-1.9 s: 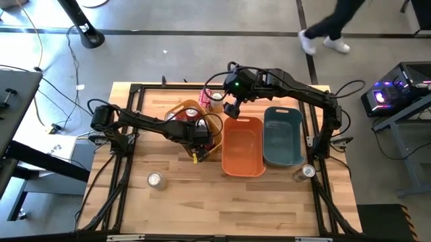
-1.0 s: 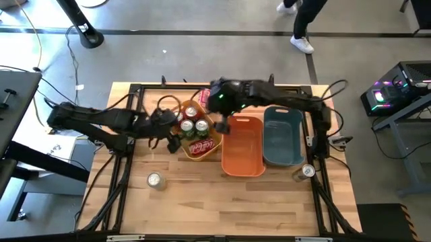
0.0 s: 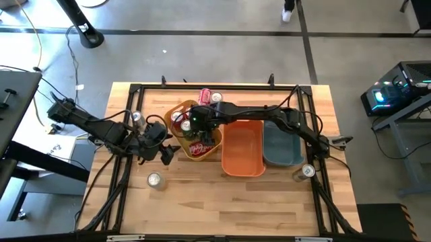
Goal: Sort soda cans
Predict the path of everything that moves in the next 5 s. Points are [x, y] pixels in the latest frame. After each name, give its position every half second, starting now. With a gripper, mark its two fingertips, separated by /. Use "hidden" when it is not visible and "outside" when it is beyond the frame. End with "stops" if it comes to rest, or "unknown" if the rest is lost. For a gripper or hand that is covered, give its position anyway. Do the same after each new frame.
green soda can: [203, 129] [201, 118] [216, 93] [219, 95] [219, 96] [219, 96] [220, 94] [226, 86] [233, 79] stops
robot's left gripper: [173, 136]/[180, 147] [173, 135]/[181, 145] [197, 129]/[204, 140] [199, 133]/[204, 144] [199, 135]/[203, 146] [197, 135]/[199, 143] [201, 136]/[201, 138] [199, 133]/[199, 144] [195, 128]/[198, 140] [200, 133]/[203, 145] [196, 137]/[200, 149]
robot's right gripper: [202, 137]/[201, 124] [201, 120]/[202, 106] [217, 97]/[223, 82] [221, 98]/[227, 84] [220, 100]/[226, 85] [220, 100]/[226, 85] [220, 100]/[226, 85] [227, 89]/[234, 74] [235, 83]/[243, 69] stops

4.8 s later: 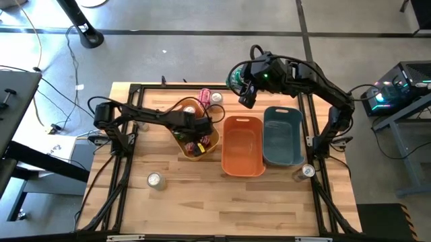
red Coca-Cola can: [197, 144] [199, 143] [202, 143] [205, 143] [204, 142] [205, 142] [202, 142] [194, 139] [192, 134] [187, 117] [160, 105]
green soda can: [236, 80] [234, 80] [233, 79] [233, 79] [231, 79] [231, 79] [231, 79] [231, 79] [231, 79] [225, 85] [202, 105]
robot's left gripper: [197, 138]/[201, 149] [197, 138]/[201, 148] [199, 137]/[202, 146] [203, 136]/[204, 138] [203, 133]/[203, 135] [207, 133]/[211, 145] [202, 134]/[207, 146] [193, 131]/[199, 142] [195, 131]/[200, 141] [194, 116]/[199, 126] [167, 98]/[168, 108]
robot's right gripper: [236, 85]/[244, 71] [236, 85]/[243, 71] [234, 84]/[242, 70] [234, 84]/[242, 69] [233, 82]/[240, 68] [232, 83]/[240, 69] [233, 83]/[240, 69] [232, 85]/[240, 70] [233, 84]/[240, 70] [230, 86]/[237, 72] [197, 113]/[199, 100]

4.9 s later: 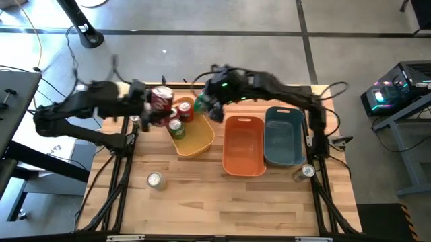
red Coca-Cola can: [161, 106] [157, 105] [153, 105] [148, 101] [158, 108] [174, 112] [191, 114] [192, 113] [192, 103] [187, 100] [178, 104]
green soda can: [203, 103] [197, 114] [192, 126] stops
robot's left gripper: [172, 100]/[174, 111] [167, 98]/[167, 109] [166, 97]/[165, 108] [163, 93]/[163, 105] [165, 95]/[169, 109] [190, 110]/[193, 125] [196, 108]/[199, 123] [196, 107]/[198, 123] [182, 104]/[187, 123] [157, 98]/[164, 109] [152, 94]/[146, 104]
robot's right gripper: [204, 106]/[208, 92] [192, 129]/[193, 117] [191, 130]/[193, 118] [193, 132]/[195, 117] [194, 120]/[197, 102] [195, 120]/[199, 100] [193, 125]/[196, 106] [191, 122]/[194, 108] [199, 111]/[202, 97] [198, 105]/[201, 91] [181, 108]/[182, 93]

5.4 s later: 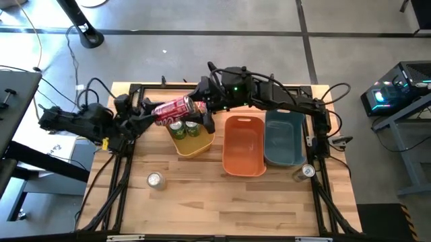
red Coca-Cola can: [174, 111] [173, 113] [172, 113] [169, 114] [174, 124] [180, 134] stops
robot's left gripper: [167, 106]/[160, 117] [174, 110]/[167, 121] [174, 111]/[169, 120] [162, 104]/[161, 111] [166, 121]/[173, 129] [179, 129]/[183, 140] [180, 128]/[183, 140] [178, 124]/[182, 140] [188, 108]/[195, 124] [196, 80]/[208, 86] [197, 84]/[208, 91]
robot's right gripper: [181, 115]/[182, 100] [182, 120]/[182, 105] [181, 118]/[182, 103] [196, 93]/[202, 74] [205, 87]/[214, 68] [207, 90]/[215, 72] [208, 92]/[216, 73] [209, 93]/[217, 74] [209, 93]/[217, 75] [211, 85]/[220, 68] [212, 79]/[223, 65]

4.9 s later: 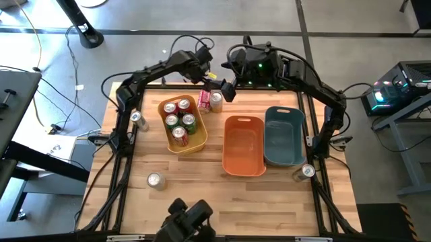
yellow plastic bin: [182, 124] [182, 124] [182, 124] [182, 124] [182, 124] [182, 124] [182, 124] [180, 128] [177, 133] stops
red Coca-Cola can: [181, 136] [181, 136] [181, 136] [181, 136] [181, 136] [181, 136] [181, 136] [179, 141] [177, 146] stops
green soda can: [189, 124] [189, 124] [189, 124] [189, 124] [189, 124] [189, 124] [189, 124] [187, 127] [184, 132] stops
green soda can: [173, 124] [173, 124] [173, 124] [173, 124] [173, 124] [173, 124] [173, 124] [171, 129] [168, 135] stops
red Coca-Cola can: [171, 112] [171, 112] [171, 112] [171, 112] [171, 112] [171, 112] [171, 112] [168, 117] [164, 123] stops
red Coca-Cola can: [185, 109] [185, 109] [185, 109] [185, 109] [185, 109] [185, 109] [185, 109] [182, 113] [177, 118] stops
red Coca-Cola can: [204, 99] [204, 100] [206, 101] [207, 102] [207, 103] [207, 108] [207, 112] stops
silver and orange can: [216, 102] [217, 102] [218, 103] [220, 102] [220, 105] [221, 113] [222, 121] stops
robot's left gripper: [197, 81]/[208, 88] [200, 93]/[211, 99] [200, 97]/[212, 101] [205, 88]/[217, 89] [207, 93]/[219, 96] [205, 93]/[217, 97] [204, 99]/[216, 105] [198, 99]/[210, 106] [190, 103]/[203, 106] [196, 106]/[209, 109] [201, 112]/[214, 112]
robot's right gripper: [211, 81]/[222, 66] [213, 79]/[225, 65] [216, 82]/[227, 66] [217, 83]/[228, 67] [217, 82]/[228, 67] [217, 82]/[228, 67] [218, 83]/[229, 68] [220, 86]/[230, 69] [224, 81]/[235, 65] stops

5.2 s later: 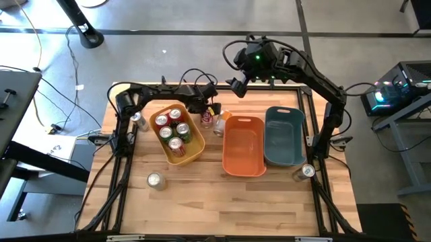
red Coca-Cola can: [207, 116] [203, 102] [196, 91] [200, 92] [207, 93] [207, 93] [207, 91] [207, 89] [206, 93] [205, 101] [198, 132]
robot's left gripper: [201, 114]/[214, 115] [202, 101]/[212, 104] [198, 85]/[203, 97] [204, 86]/[207, 101] [209, 90]/[211, 105] [209, 87]/[212, 102] [209, 87]/[212, 102] [207, 83]/[211, 103] [200, 79]/[205, 98] [184, 76]/[193, 95] [161, 80]/[174, 90]
robot's right gripper: [226, 81]/[236, 65] [230, 77]/[240, 62] [217, 84]/[223, 68] [205, 100]/[208, 82] [202, 100]/[205, 82] [205, 102]/[208, 86] [205, 102]/[207, 88] [205, 101]/[207, 87] [208, 98]/[210, 86] [212, 100]/[214, 87] [201, 136]/[199, 123]

